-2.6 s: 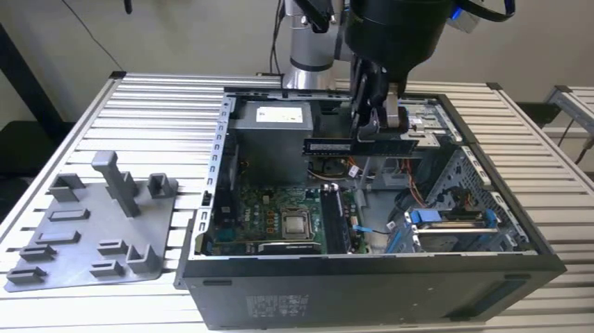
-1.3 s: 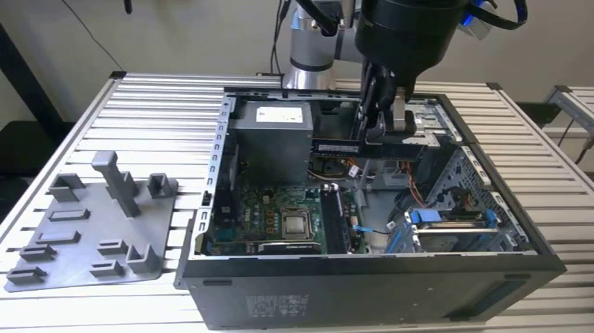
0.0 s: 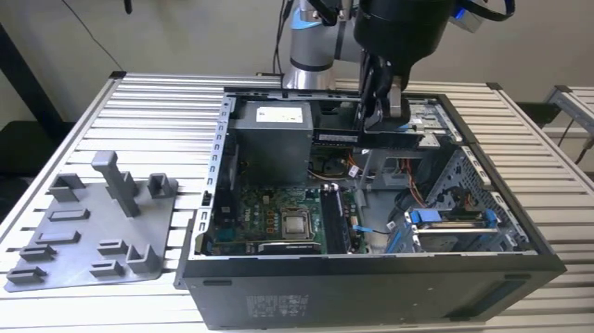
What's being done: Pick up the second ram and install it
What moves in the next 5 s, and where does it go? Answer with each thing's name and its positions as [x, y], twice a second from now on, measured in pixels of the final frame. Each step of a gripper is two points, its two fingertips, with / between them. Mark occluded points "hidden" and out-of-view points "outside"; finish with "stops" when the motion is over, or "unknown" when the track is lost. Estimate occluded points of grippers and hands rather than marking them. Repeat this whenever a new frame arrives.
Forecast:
black RAM stick: [368, 140] [366, 133] [365, 128] [364, 124] [362, 121] [360, 119] stops
gripper: [364, 138]/[365, 141] [363, 131]/[364, 133] [363, 125]/[363, 127] [361, 122]/[362, 124] [359, 119]/[359, 121] [357, 116]/[358, 118] stops

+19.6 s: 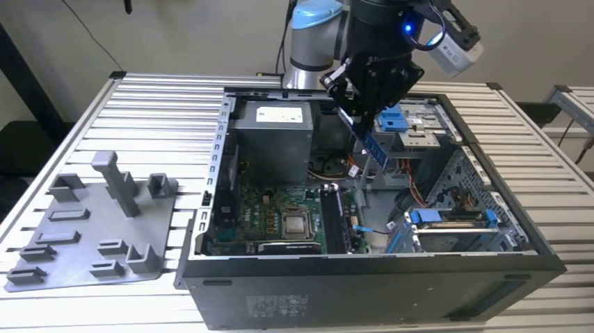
black RAM stick: [363, 136] [363, 136] [363, 138] [362, 140] [361, 141] [360, 142] [359, 143] stops

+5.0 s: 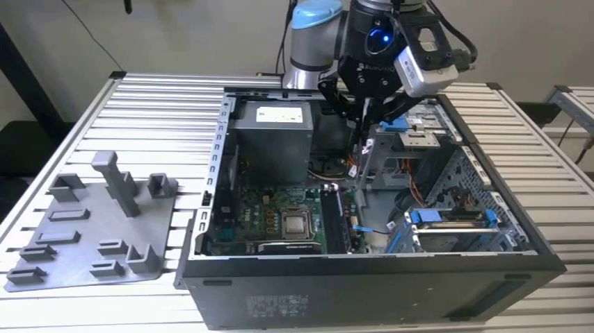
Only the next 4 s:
black RAM stick: [355, 146] [357, 150] [358, 155] [358, 158] [358, 161] [358, 163] [357, 166] [355, 170] [353, 175]
gripper: [360, 141]/[357, 140] [360, 144]/[357, 144] [359, 147]/[356, 147] [358, 149]/[355, 149] [357, 151]/[354, 151] [356, 153]/[353, 153] [355, 157]/[352, 157] [354, 161]/[352, 161] [353, 165]/[350, 165]

